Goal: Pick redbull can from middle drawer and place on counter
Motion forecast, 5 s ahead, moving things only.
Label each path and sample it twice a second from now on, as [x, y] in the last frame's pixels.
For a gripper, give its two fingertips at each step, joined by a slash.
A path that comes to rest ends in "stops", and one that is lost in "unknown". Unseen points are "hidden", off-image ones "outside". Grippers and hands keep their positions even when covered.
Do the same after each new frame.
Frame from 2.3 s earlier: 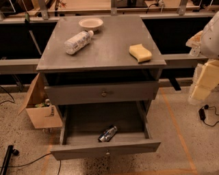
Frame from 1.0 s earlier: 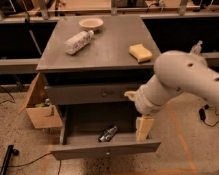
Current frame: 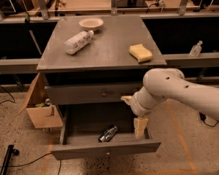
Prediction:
blue and silver Red Bull can: [108, 134] [108, 134] [108, 134] [108, 134] [108, 134] [108, 134] [108, 134] [107, 134] [105, 134] [111, 132] [116, 129]
robot gripper with yellow fingers: [121, 98]/[138, 137] [121, 106]/[140, 136] [121, 115]/[138, 135] [117, 114]/[133, 133] [115, 117]/[124, 127] [111, 118]/[122, 132] [107, 120]/[118, 135] [104, 124]/[114, 136] [103, 129]/[110, 137] [109, 127]/[115, 135] [115, 125]/[120, 133]

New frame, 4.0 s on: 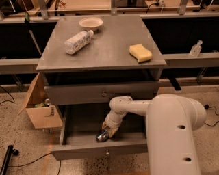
blue and silver Red Bull can: [105, 134] [111, 132] [116, 129] [122, 126] [128, 122] [130, 107] [132, 99] [134, 94] [133, 82] [130, 67] [121, 57]
robot gripper with yellow fingers: [103, 129]/[110, 137] [109, 127]/[115, 135] [115, 125]/[120, 133] [122, 123]/[125, 132] [129, 119]/[129, 129] [132, 102]/[132, 114] [134, 94]/[133, 107] [135, 89]/[135, 102] [135, 77]/[135, 90] [131, 63]/[132, 76] [123, 52]/[125, 65]

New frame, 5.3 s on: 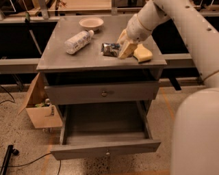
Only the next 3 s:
blue and silver Red Bull can: [116, 50] [111, 41] [108, 36] [106, 37] [104, 44] [103, 49] [104, 48]
robot gripper with yellow fingers: [116, 46]/[119, 58] [112, 37]/[114, 48] [108, 33]/[111, 44] [107, 29]/[110, 44] [108, 20]/[113, 48] [114, 11]/[120, 47] [132, 0]/[136, 33]

